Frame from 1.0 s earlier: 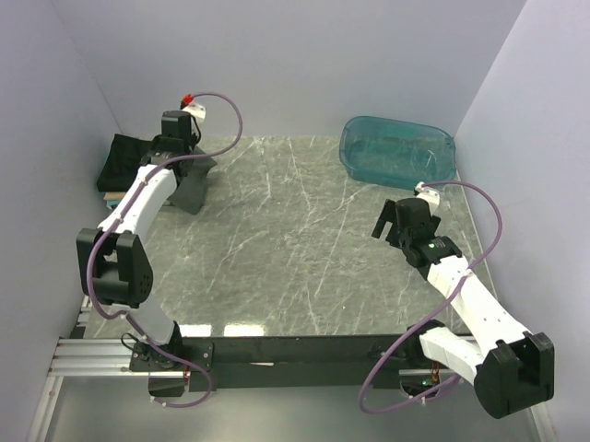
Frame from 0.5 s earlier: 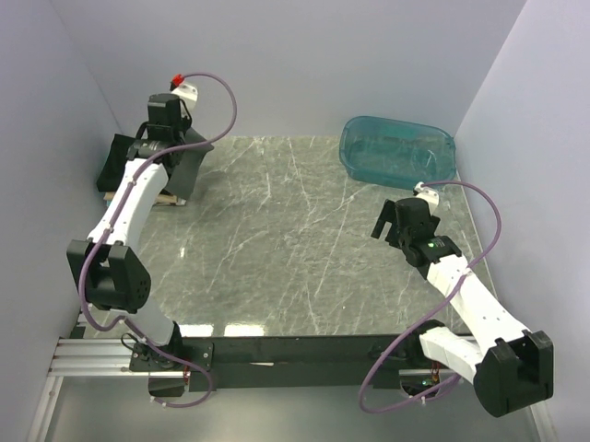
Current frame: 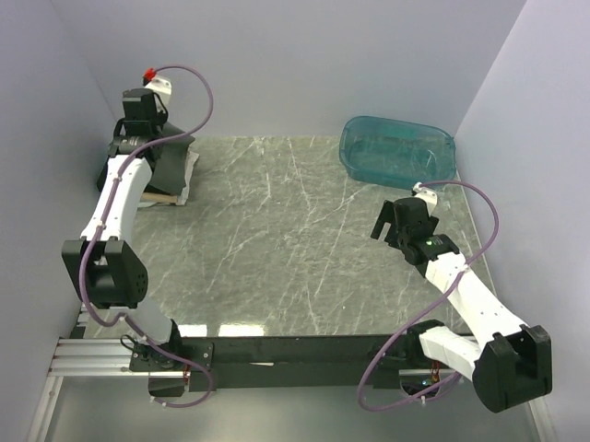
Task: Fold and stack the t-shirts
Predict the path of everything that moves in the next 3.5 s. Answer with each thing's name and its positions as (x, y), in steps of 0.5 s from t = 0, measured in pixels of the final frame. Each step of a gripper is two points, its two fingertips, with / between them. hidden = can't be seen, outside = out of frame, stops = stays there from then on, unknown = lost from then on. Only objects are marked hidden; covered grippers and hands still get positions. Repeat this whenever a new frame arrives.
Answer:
dark grey folded t-shirt: (159, 160) (153, 164) (148, 163) (144, 162) stops
robot's left gripper: (140, 129)/(140, 129) (129, 135)/(129, 135) (119, 135)/(119, 135) (116, 138)/(116, 138) (97, 125)/(130, 129) (126, 104)/(161, 98) (200, 206)/(229, 195) (196, 234)/(223, 218)
robot's right gripper: (379, 229)/(409, 239) (381, 231)/(410, 241) (388, 231)/(418, 241) (392, 232)/(423, 242) (394, 232)/(425, 243) (393, 225)/(424, 237) (382, 220)/(412, 231) (375, 227)/(403, 238)

